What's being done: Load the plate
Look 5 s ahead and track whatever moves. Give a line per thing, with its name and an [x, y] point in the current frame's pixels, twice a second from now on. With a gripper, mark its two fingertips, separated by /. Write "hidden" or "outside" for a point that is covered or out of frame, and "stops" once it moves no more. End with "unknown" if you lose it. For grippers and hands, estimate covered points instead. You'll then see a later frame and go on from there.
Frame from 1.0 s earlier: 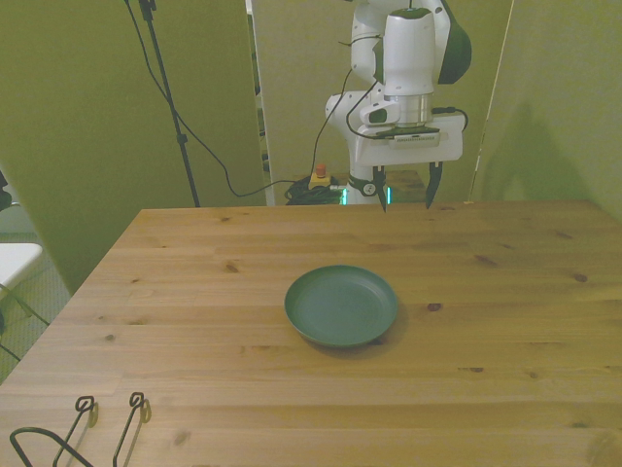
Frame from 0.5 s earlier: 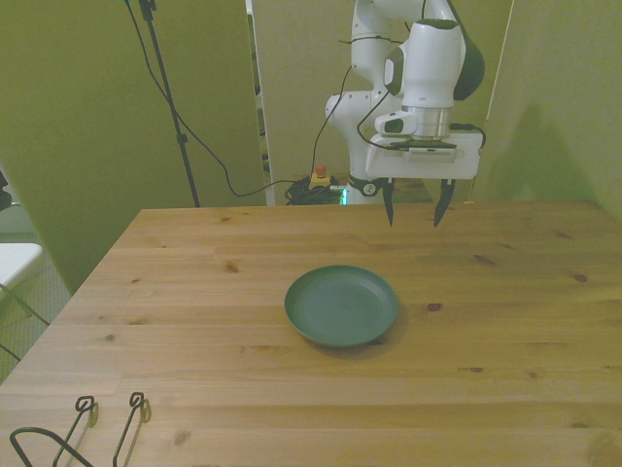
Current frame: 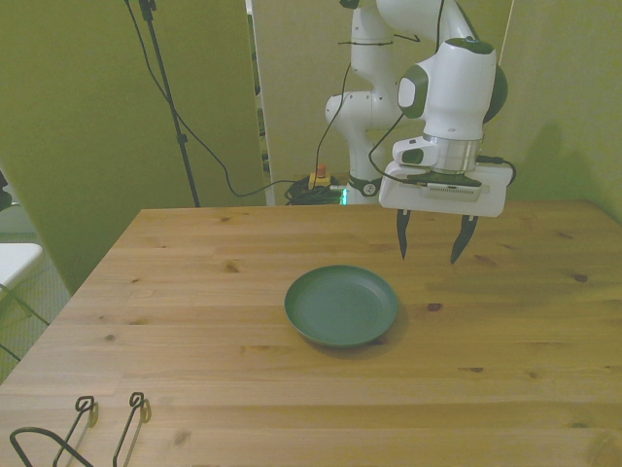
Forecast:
green plate: [341, 306] [341, 306] [341, 306] [341, 303] [340, 297] [339, 291] [358, 283] [349, 284] [311, 293] [273, 302] [249, 311]
robot gripper: [403, 259]/[452, 264] [383, 270]/[431, 280] [369, 285]/[415, 296] [371, 289]/[409, 299] [378, 292]/[401, 298] [385, 295]/[394, 298] [408, 279]/[411, 280] [397, 269]/[400, 272] [356, 274]/[362, 277] [316, 278]/[323, 282] [291, 283]/[299, 288]

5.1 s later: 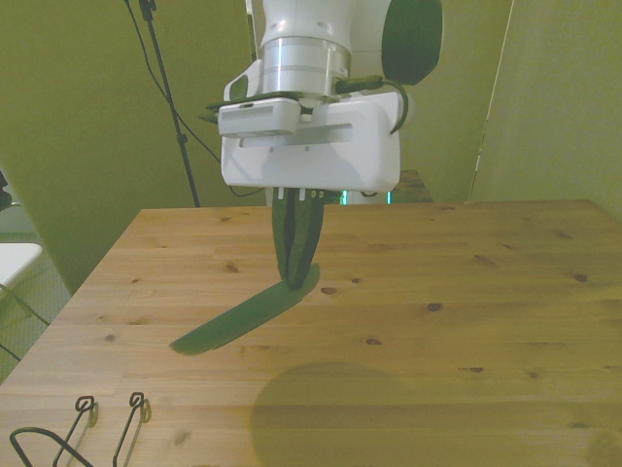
green plate: [245, 313] [145, 327] [101, 329] [60, 333] [42, 353] [36, 373] [33, 389] [39, 397] [36, 403] [30, 406] [37, 413]
robot gripper: [287, 284]/[294, 289] [174, 289]/[181, 294] [118, 293]/[122, 297] [63, 294]/[64, 298] [39, 320]/[39, 323] [32, 342]/[30, 346] [28, 360]/[26, 364] [29, 367]/[27, 371] [30, 377]/[28, 380] [25, 381]/[23, 384] [24, 376]/[17, 384]

